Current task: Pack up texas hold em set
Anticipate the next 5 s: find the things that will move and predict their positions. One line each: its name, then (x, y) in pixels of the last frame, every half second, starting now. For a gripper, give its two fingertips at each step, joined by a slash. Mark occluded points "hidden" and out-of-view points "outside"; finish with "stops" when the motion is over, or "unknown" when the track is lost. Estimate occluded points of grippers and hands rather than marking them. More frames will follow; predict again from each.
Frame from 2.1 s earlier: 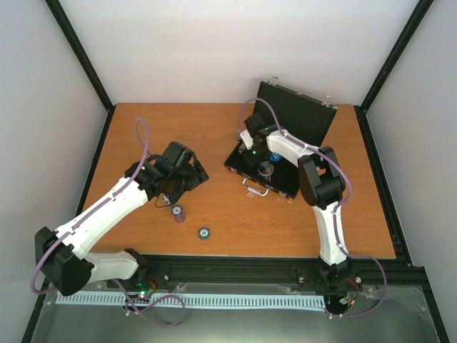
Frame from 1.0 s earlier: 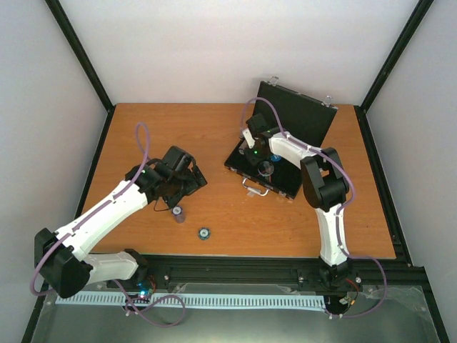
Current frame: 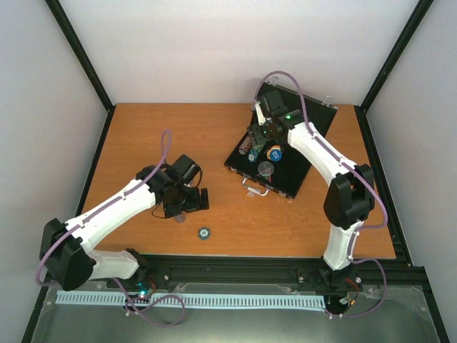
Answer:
short blue-green chip stack: (204, 234) (204, 234) hidden (204, 234) hidden (204, 234) (205, 233) (206, 229) hidden (238, 161) (239, 160)
robot's left gripper: (182, 213)/(209, 207) (190, 237)/(217, 239) (193, 233)/(216, 234) (197, 232)/(216, 233) (192, 235)/(211, 236) (196, 235)/(211, 236) (199, 235)/(209, 236) (206, 225)/(217, 225) (209, 212)/(219, 210) (225, 172)/(235, 168) (237, 157)/(247, 153)
robot's right gripper: (252, 136)/(270, 130) (257, 153)/(276, 147) (259, 161)/(278, 154) (260, 161)/(278, 154) (260, 162)/(278, 155) (261, 163)/(280, 156) (262, 165)/(281, 157) (263, 164)/(282, 157) (269, 171)/(289, 165) (259, 180)/(283, 175) (249, 167)/(271, 163)

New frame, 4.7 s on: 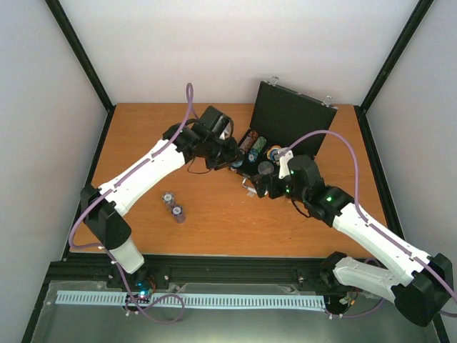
short blue-green chip stack: (238, 161) (240, 158) hidden hidden hidden hidden hidden hidden hidden (252, 134) hidden
robot's left gripper: (232, 163)/(242, 158) (238, 158)/(248, 153) (241, 156)/(250, 150) (240, 152)/(249, 147) (242, 147)/(250, 141) (242, 147)/(251, 140) (243, 145)/(251, 138) (242, 144)/(251, 137) (241, 144)/(249, 137) (231, 154)/(252, 136) (192, 156)/(211, 136)
robot's right gripper: (252, 178)/(275, 171) (244, 159)/(265, 155) (237, 156)/(258, 153) (234, 150)/(253, 149) (243, 144)/(261, 145) (240, 144)/(258, 144) (235, 140)/(250, 140) (238, 138)/(242, 138) (238, 138)/(241, 138) (245, 136)/(249, 135) (245, 137)/(249, 136)

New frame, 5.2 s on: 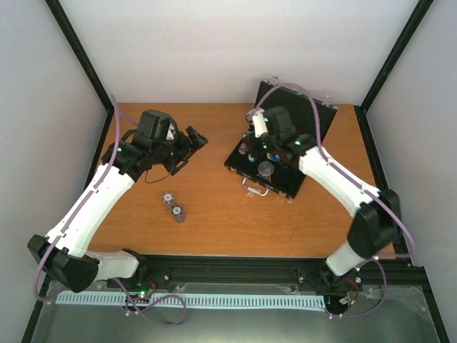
robot's left gripper: (188, 160)/(207, 141) (186, 174)/(206, 156) (186, 176)/(206, 158) (187, 178)/(208, 161) (188, 181)/(208, 164) (188, 183)/(209, 166) (187, 185)/(208, 168) (186, 186)/(207, 169) (183, 190)/(204, 174) (168, 196)/(193, 183) (159, 226)/(180, 213)
robot's right gripper: (244, 140)/(248, 138) (244, 162)/(247, 160) (249, 164)/(252, 162) (248, 165)/(251, 163) (248, 164)/(250, 162) (249, 162)/(252, 160) (249, 162)/(253, 159) (253, 157)/(261, 152) (249, 147)/(271, 137) (256, 149)/(280, 140) (259, 161)/(282, 152)

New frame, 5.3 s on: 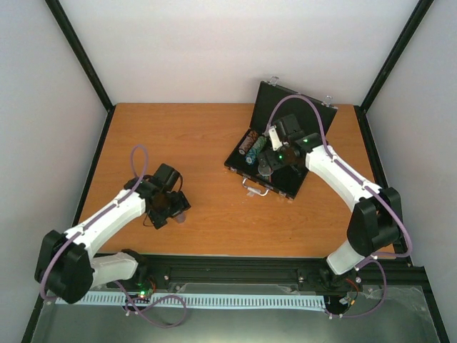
purple chip stack: (178, 214) (180, 213) (185, 207) (228, 182) (281, 156) (296, 153) hidden (285, 171) (285, 171) hidden hidden
robot's left gripper: (167, 222)/(187, 208) (175, 217)/(189, 208) (180, 214)/(189, 208) (225, 173)/(233, 168) (281, 155)/(289, 153) (285, 160)/(294, 159) (281, 162)/(294, 162) (271, 160)/(294, 162) (223, 155)/(249, 155) (177, 189)/(204, 185) (158, 196)/(184, 188)
robot's right gripper: (261, 164)/(284, 155) (261, 165)/(285, 156) (263, 163)/(287, 155) (290, 138)/(317, 140) (316, 140)/(342, 148) (320, 144)/(347, 153) (319, 148)/(345, 156) (317, 148)/(343, 156) (297, 165)/(319, 173) (273, 176)/(290, 183) (265, 178)/(283, 185)

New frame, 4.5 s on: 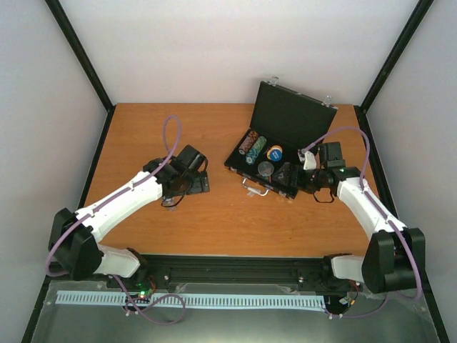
brown-and-white chip stack: (169, 201) (169, 201) (169, 201) (173, 197) (176, 194) (179, 190) (183, 187) (234, 168) (278, 168) (297, 167) (293, 175)
robot's left gripper: (178, 189)/(205, 184) (159, 196)/(185, 188) (155, 205)/(175, 198) (169, 201)/(176, 199) (172, 194)/(181, 190) (173, 193)/(182, 189) (176, 188)/(185, 184) (229, 166)/(239, 164) (276, 167)/(285, 166) (294, 166)/(303, 164) (289, 177)/(298, 175)
robot's right gripper: (273, 176)/(291, 183) (265, 178)/(283, 185) (264, 175)/(282, 182) (264, 175)/(282, 181) (262, 175)/(279, 181) (263, 172)/(282, 177) (265, 159)/(286, 164) (301, 143)/(324, 153) (316, 153)/(340, 164) (316, 155)/(339, 166) (316, 157)/(338, 169)

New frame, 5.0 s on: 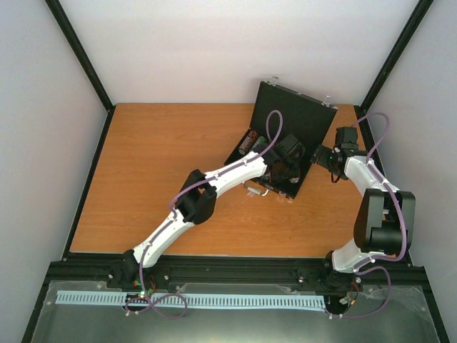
robot's left gripper: (289, 177)/(298, 175) (287, 183)/(301, 180) (281, 179)/(299, 177) (230, 176)/(258, 175) (202, 194)/(230, 190) (202, 193)/(230, 188) (201, 195)/(229, 190) (199, 197)/(227, 192) (197, 200)/(225, 195) (200, 203)/(228, 198) (200, 203)/(228, 198)
robot's right gripper: (316, 157)/(338, 169) (314, 157)/(336, 169) (312, 157)/(334, 169) (299, 160)/(319, 166) (282, 173)/(302, 173) (287, 175)/(301, 175) (292, 171)/(302, 172) (293, 170)/(306, 174) (293, 156)/(318, 164) (287, 150)/(311, 158) (273, 180)/(296, 186)

